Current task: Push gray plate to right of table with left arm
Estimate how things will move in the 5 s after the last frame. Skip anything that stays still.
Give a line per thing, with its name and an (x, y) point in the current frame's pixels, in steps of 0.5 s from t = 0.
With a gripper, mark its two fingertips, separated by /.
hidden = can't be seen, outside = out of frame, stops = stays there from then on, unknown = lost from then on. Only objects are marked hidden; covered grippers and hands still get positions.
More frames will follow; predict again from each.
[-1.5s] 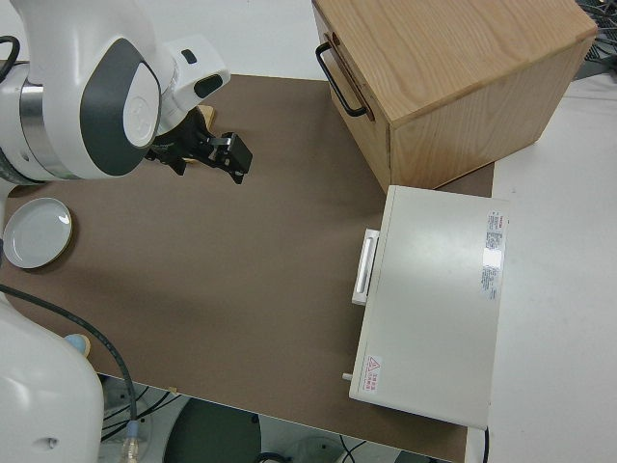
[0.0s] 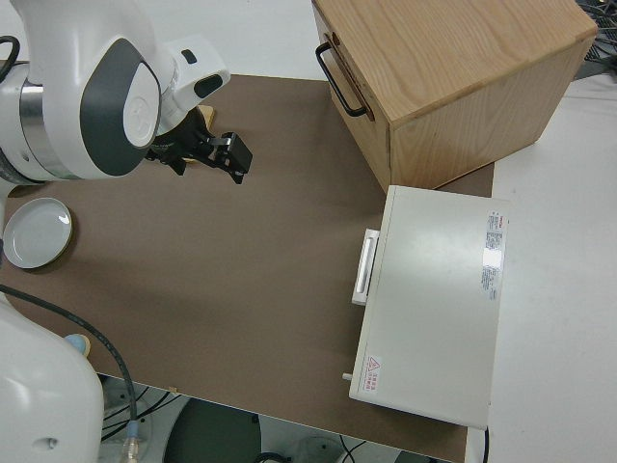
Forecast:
gray plate: (37, 232) (37, 232) (37, 232) (37, 232) (37, 232) (36, 236) (36, 243) (48, 249) (73, 255) (101, 260) (130, 264)
left gripper: outside outside outside (11, 231)/(0, 245) (12, 240)/(2, 249) (12, 245)/(4, 250) (10, 246)/(6, 249) (21, 249)/(18, 252) (45, 256)/(43, 259) (71, 263)/(68, 267) (100, 270)/(97, 273)

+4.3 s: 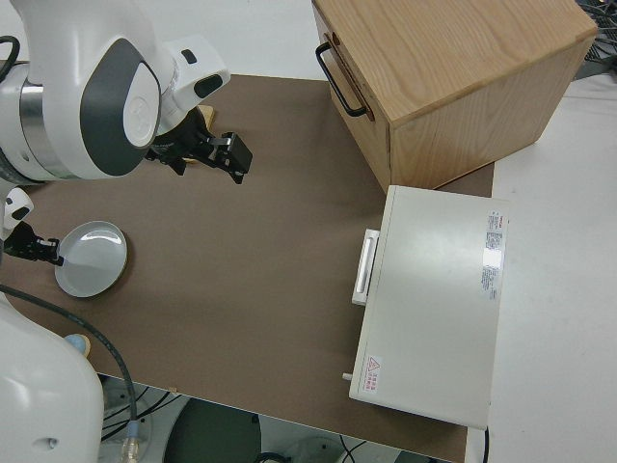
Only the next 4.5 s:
gray plate: (91, 258) (120, 263) (150, 267) (177, 269) (191, 269) (196, 268) stops
left gripper: (62, 260)/(59, 264) (90, 268)/(87, 271) (119, 275)/(116, 278) (145, 278)/(142, 282) (161, 277)/(151, 283) (170, 272)/(148, 284) (137, 245)/(108, 258) (87, 208)/(54, 222) outside outside

